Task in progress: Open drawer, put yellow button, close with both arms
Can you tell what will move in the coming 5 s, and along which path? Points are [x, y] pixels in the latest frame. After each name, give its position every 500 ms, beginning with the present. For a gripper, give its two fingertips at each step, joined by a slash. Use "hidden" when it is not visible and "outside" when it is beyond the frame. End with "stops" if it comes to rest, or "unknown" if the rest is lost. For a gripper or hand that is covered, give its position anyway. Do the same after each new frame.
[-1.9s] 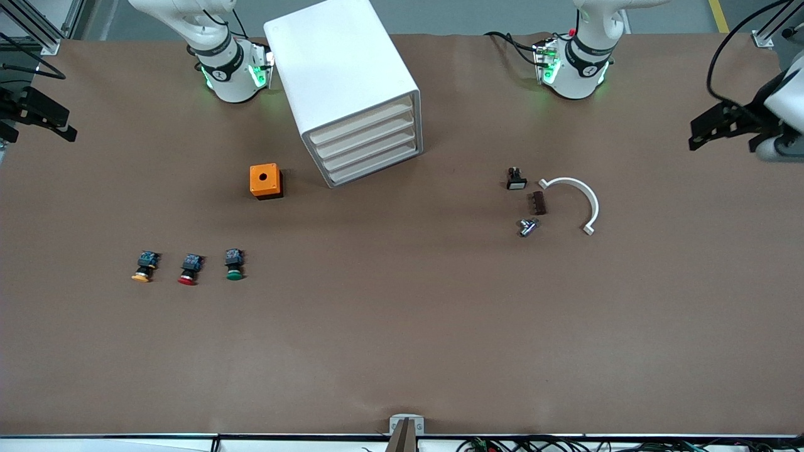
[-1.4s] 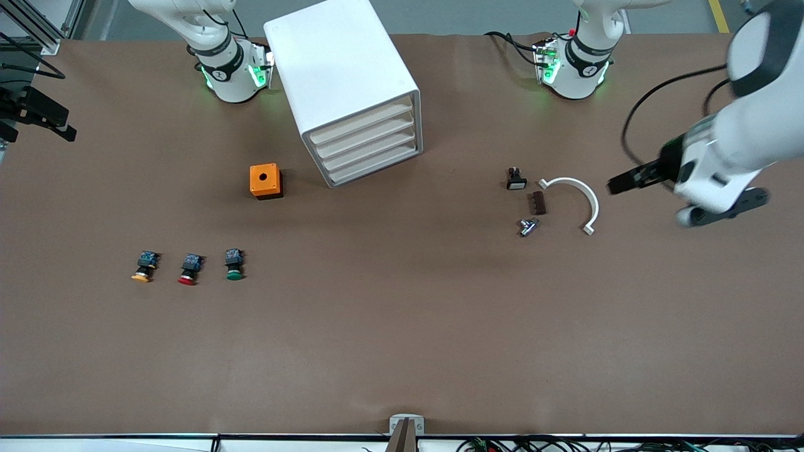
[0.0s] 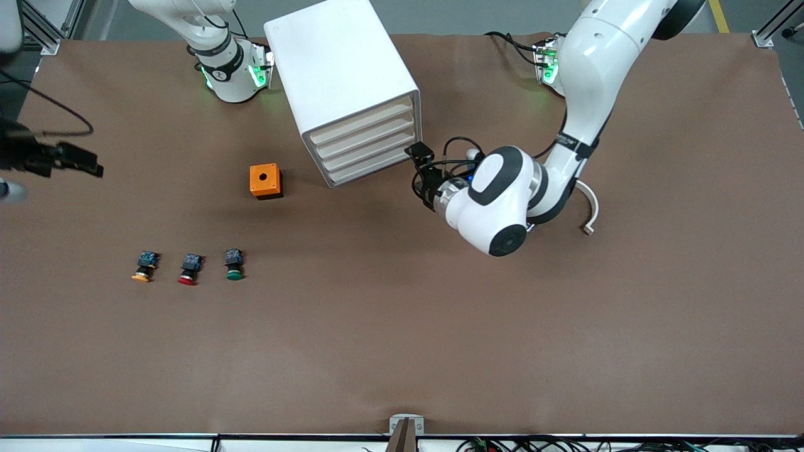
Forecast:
yellow push button: [146, 266] [146, 266] [146, 266] [146, 266] [146, 266] [146, 264] [169, 241] [238, 198] [314, 165] [363, 161] [378, 164]
white cabinet drawer: [345, 82] [345, 82] [349, 90] [355, 104] [363, 123] [371, 141] stops
robot's left gripper: [415, 181]/[407, 149] [386, 150]/[378, 125] [374, 132]/[367, 110] [369, 121]/[367, 116] [387, 155]/[385, 151] [395, 190]/[388, 173] [420, 221]/[409, 191] [463, 243]/[451, 209] [503, 261]/[494, 221] [515, 263]/[512, 221] [516, 257]/[527, 216]
robot's right gripper: [52, 173]/[100, 173] [40, 235]/[83, 238] [89, 263]/[125, 266] [112, 264]/[145, 268] [121, 261]/[153, 265] [137, 263]/[150, 265] [156, 242]/[169, 248] [234, 188]/[246, 198] [321, 151]/[331, 163] [368, 149]/[377, 161] [359, 141]/[384, 166]

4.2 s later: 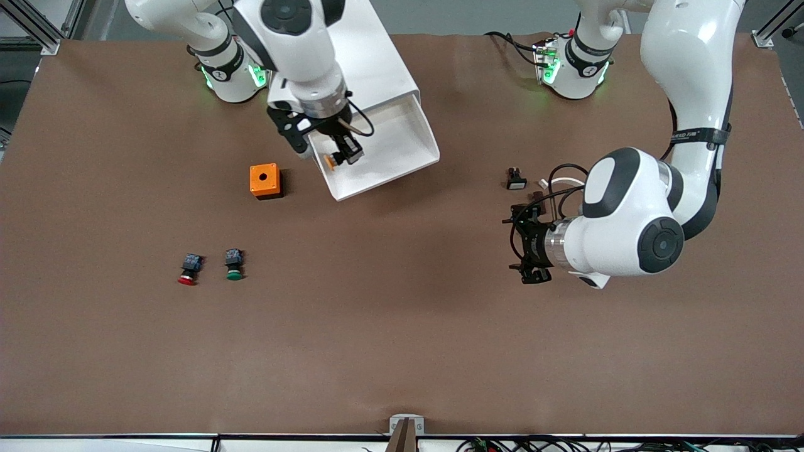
yellow push button: [343, 156] [378, 164] [378, 164] [378, 164] [378, 164] [370, 146] [359, 121] hidden hidden [357, 118] [357, 118]
white cabinet drawer: [371, 141] [371, 141] [371, 141] [371, 141] [371, 141] [361, 118] [347, 85] stops
robot's left gripper: [512, 264]/[505, 223] [517, 258]/[521, 216] [512, 254]/[530, 217] [472, 240]/[499, 210] [413, 213]/[447, 197] [374, 170]/[408, 156] [360, 136]/[391, 120] [388, 171]/[418, 150] [483, 230]/[516, 207] [606, 245]/[643, 221] [660, 222]/[708, 206]
robot's right gripper: [343, 147]/[353, 159] [375, 151]/[386, 167] [326, 146]/[359, 169] [185, 201]/[229, 209] [87, 205]/[134, 205] [43, 195]/[93, 196] [37, 195]/[86, 195] [22, 183]/[74, 183] [8, 161]/[62, 159] [25, 153]/[76, 152] [18, 154]/[71, 153]

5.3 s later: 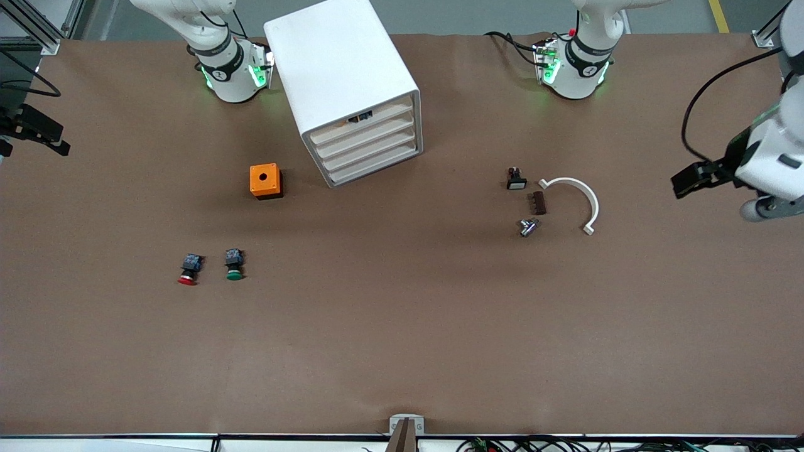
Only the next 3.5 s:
robot's left gripper: [677, 195]/[731, 184] [716, 163]/[773, 155] [723, 149]/[783, 146] [722, 138]/[783, 136] [719, 138]/[780, 136] [719, 136]/[780, 134] [722, 135]/[783, 132] [709, 138]/[767, 138]

